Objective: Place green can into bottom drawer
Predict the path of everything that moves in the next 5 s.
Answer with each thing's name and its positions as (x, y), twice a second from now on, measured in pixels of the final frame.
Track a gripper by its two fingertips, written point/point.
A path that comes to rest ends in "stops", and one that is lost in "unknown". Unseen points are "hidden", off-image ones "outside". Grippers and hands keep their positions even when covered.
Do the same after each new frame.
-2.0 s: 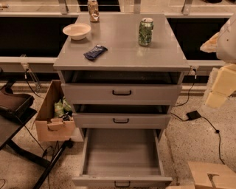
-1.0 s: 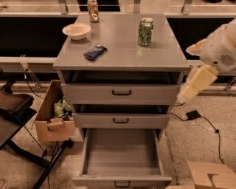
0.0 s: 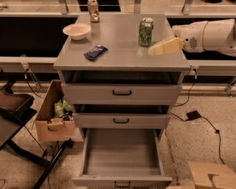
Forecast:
green can: (146, 32) (146, 32) (146, 32) (146, 32) (146, 32) (146, 32) (145, 32) (140, 32) (140, 32) (145, 25) (149, 18)
robot gripper: (150, 51)/(173, 28) (146, 51)/(169, 29) (138, 52)/(164, 33) (134, 46)/(164, 30) (135, 38)/(167, 23) (130, 33)/(161, 20) (128, 30)/(152, 20) (130, 28)/(145, 23) (132, 28)/(145, 23) (136, 21)/(151, 15) (140, 15)/(158, 8)

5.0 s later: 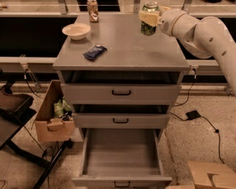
green can: (149, 18) (158, 25) (162, 48) (165, 76) (162, 93) (154, 98) (146, 103) (136, 114) (129, 128) (124, 139) (122, 146)
robot gripper: (140, 15)/(158, 8) (148, 22)/(167, 15) (151, 43)/(173, 37) (154, 73)/(176, 65) (152, 91)/(170, 83) (144, 97)/(160, 88) (136, 103)/(150, 93) (128, 115)/(140, 105) (122, 130)/(132, 119) (118, 142)/(126, 131) (115, 149)/(123, 137)

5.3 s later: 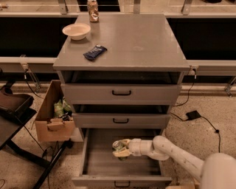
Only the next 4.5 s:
green can: (120, 150) (117, 150) (113, 150) (113, 152) (113, 152) (115, 156) stops
robot gripper: (114, 153)/(121, 141) (111, 153)/(117, 142) (108, 153)/(114, 142) (108, 156)/(113, 144) (107, 156)/(112, 144) (109, 162)/(114, 140) (113, 163)/(117, 136) (120, 160)/(125, 133) (128, 161)/(133, 133) (131, 162)/(138, 133)

